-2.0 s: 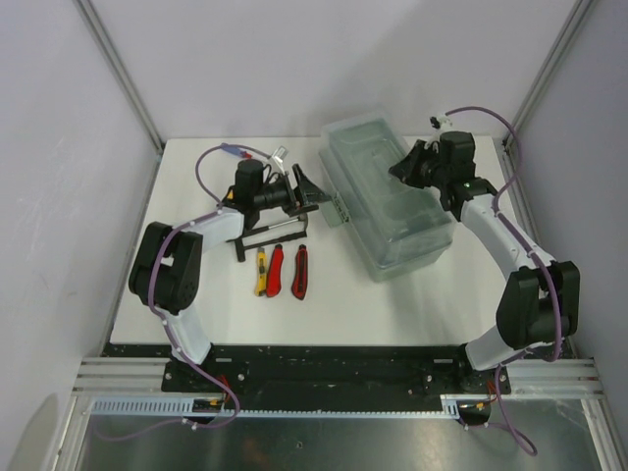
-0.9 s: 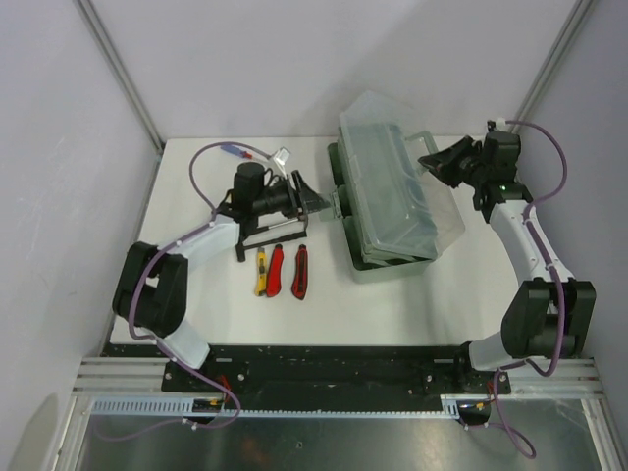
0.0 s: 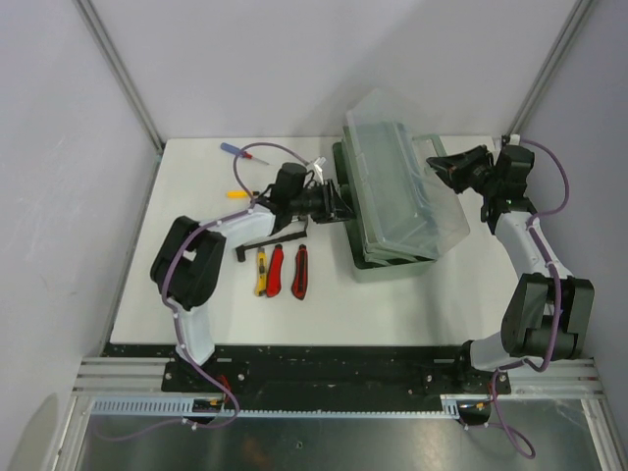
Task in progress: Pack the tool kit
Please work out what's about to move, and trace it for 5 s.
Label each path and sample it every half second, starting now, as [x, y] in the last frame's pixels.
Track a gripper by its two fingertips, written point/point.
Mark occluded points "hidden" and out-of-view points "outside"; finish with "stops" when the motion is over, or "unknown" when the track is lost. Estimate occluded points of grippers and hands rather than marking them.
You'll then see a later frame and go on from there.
green toolbox with clear lid: [398, 189] [403, 187] [416, 183] [426, 184] [432, 185] [435, 186] [437, 193] stops
robot's left gripper: [350, 218]/[355, 217] [350, 219]/[356, 217] [349, 221]/[355, 220] [352, 219]/[358, 218] [352, 219]/[359, 217] [351, 219]/[361, 216] [350, 218]/[361, 215] [348, 216]/[361, 214] [330, 195]/[354, 192] [232, 158]/[258, 148] [217, 203]/[246, 193]
robot's right gripper: [431, 160]/[431, 161] [444, 156]/[444, 157] [479, 156]/[478, 157] [489, 164]/[488, 167] [501, 163]/[493, 183] [520, 154]/[519, 177] [546, 157]/[552, 183] [535, 141]/[552, 163] [499, 153]/[528, 173] [439, 156]/[475, 158] [314, 209]/[341, 198]

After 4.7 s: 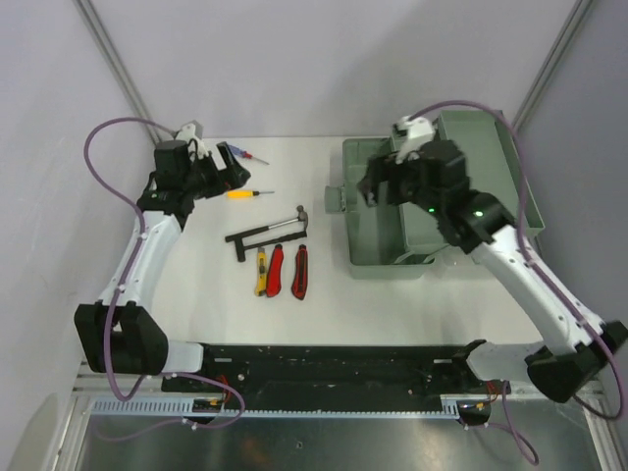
steel claw hammer: [270, 227] [270, 227] [270, 227] [270, 227] [269, 225] [268, 224] [271, 197] [273, 237] stops
black mallet: [268, 243] [268, 243] [268, 243] [268, 243] [270, 244] [278, 246] [282, 247] stops
red and black utility knife: [300, 273] [300, 273] [300, 273] [300, 273] [300, 273] [309, 273] stops
red utility knife: [275, 271] [275, 271] [275, 271] [275, 271] [275, 272] [287, 278] [292, 281] stops
yellow utility knife: [261, 272] [261, 272] [261, 272] [261, 272] [262, 274] [275, 279] [281, 281] stops
robot's left gripper: [219, 183]/[248, 174] [221, 209]/[248, 202] [249, 219]/[273, 225] [255, 227]/[268, 232] [257, 226]/[270, 232] [267, 227]/[267, 227] [267, 205]/[267, 205] [271, 208]/[271, 208] [256, 241]/[284, 241] [272, 246]/[284, 245] [277, 242]/[278, 242]
robot's right gripper: [361, 183]/[393, 174] [292, 228]/[312, 215] [320, 221]/[340, 214] [347, 189]/[367, 188] [359, 187]/[379, 188] [366, 186]/[387, 187] [378, 183]/[399, 185] [383, 194]/[406, 197] [346, 216]/[371, 215] [356, 217]/[381, 216] [371, 218]/[397, 218]

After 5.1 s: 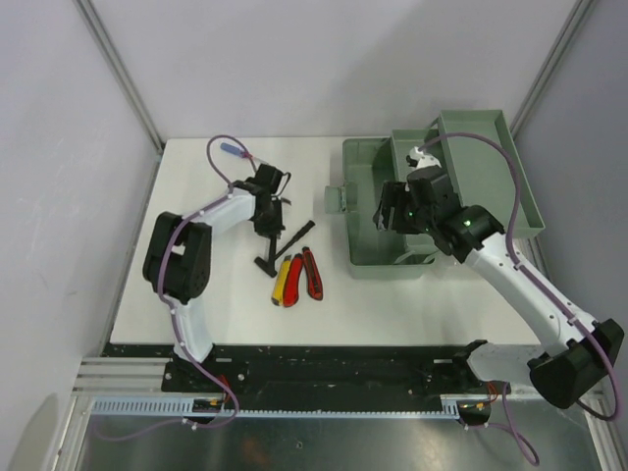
steel claw hammer: [274, 232] [283, 165] [357, 161] [372, 191] [376, 214] [377, 220] stops
robot's left gripper: [276, 237]/[277, 237] [286, 173]/[288, 173] [363, 167]/[364, 167] [375, 198]/[377, 198] [376, 217]/[378, 217] [372, 215]/[392, 214] [345, 159]/[363, 161] [293, 183]/[317, 191] [269, 222]/[296, 234] [280, 244]/[292, 251] [285, 244]/[291, 246]
robot's right gripper: [376, 217]/[402, 218] [407, 208]/[435, 212] [425, 218]/[453, 223] [442, 226]/[471, 233] [445, 233]/[475, 240] [447, 234]/[477, 242] [453, 233]/[485, 240] [449, 230]/[480, 237] [439, 231]/[469, 237] stops

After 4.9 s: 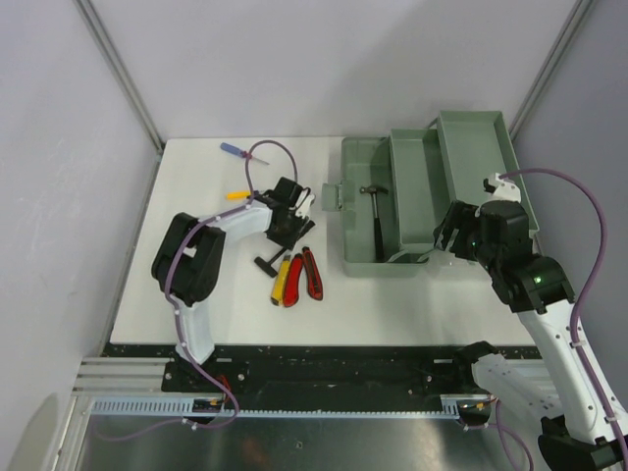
black mallet: [285, 249] [276, 243] [276, 189] [342, 167] [362, 182] [373, 195] [372, 207] [370, 219] [369, 225] stops
robot's left gripper: [283, 244]/[291, 248] [281, 239]/[281, 239] [281, 184]/[281, 184] [345, 160]/[345, 160] [378, 190]/[378, 190] [376, 198]/[376, 198] [370, 218]/[374, 217] [361, 206]/[385, 207] [320, 137]/[357, 139] [229, 170]/[266, 165] [213, 192]/[247, 184]
robot's right gripper: [437, 230]/[466, 236] [437, 230]/[466, 236] [439, 229]/[469, 236] [441, 229]/[470, 236] [444, 231]/[474, 239] [446, 236]/[476, 244] [448, 237]/[478, 245] [447, 236]/[479, 245] [429, 226]/[463, 229] [328, 259]/[359, 246] [295, 302]/[320, 291]

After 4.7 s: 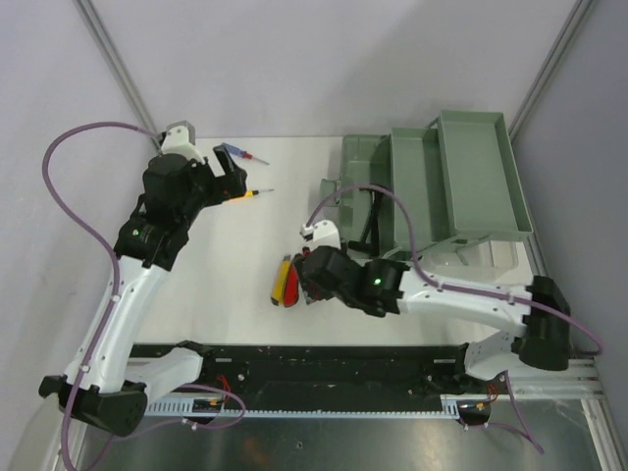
red and black utility knife: [313, 274] [313, 274] [313, 274] [309, 255] [304, 235] [344, 223] [384, 210] [415, 202] stops
robot's left gripper: [208, 180]/[243, 171] [218, 196]/[251, 188] [219, 196]/[251, 188] [221, 196]/[253, 188] [222, 196]/[253, 187] [225, 197]/[256, 188] [230, 199]/[260, 191] [232, 199]/[261, 191] [234, 200]/[263, 192] [205, 192]/[238, 181] [199, 196]/[233, 184]
robot's right gripper: [304, 283]/[330, 271] [299, 290]/[323, 283] [301, 277]/[321, 271] [305, 273]/[315, 270] [299, 236]/[310, 233] [391, 169]/[403, 170] [413, 184]/[424, 185] [406, 198]/[427, 200] [377, 182]/[406, 180] [289, 261]/[313, 251] [275, 295]/[298, 284]

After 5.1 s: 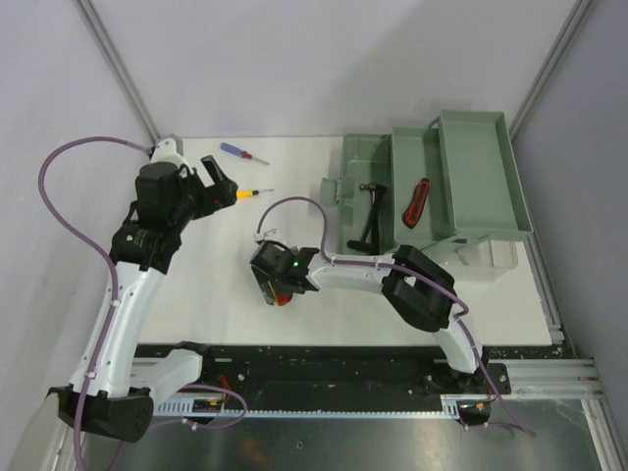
red utility knife: [287, 280] [291, 280] [291, 270] [288, 252] [350, 203] [409, 166] [413, 177] stops
robot's left gripper: [200, 196]/[233, 184] [200, 196]/[234, 185] [201, 199]/[235, 187] [202, 199]/[236, 188] [205, 200]/[238, 189] [224, 206]/[255, 197] [229, 207]/[259, 199] [229, 207]/[259, 199] [205, 203]/[238, 192] [181, 205]/[216, 191] [182, 206]/[216, 192]
robot's right gripper: [271, 293]/[295, 282] [289, 296]/[312, 285] [293, 291]/[307, 284] [295, 284]/[304, 279] [340, 200]/[354, 199] [406, 173]/[420, 174] [409, 182]/[421, 182] [400, 169]/[429, 171] [291, 229]/[318, 213] [253, 291]/[276, 273] [273, 289]/[289, 280]

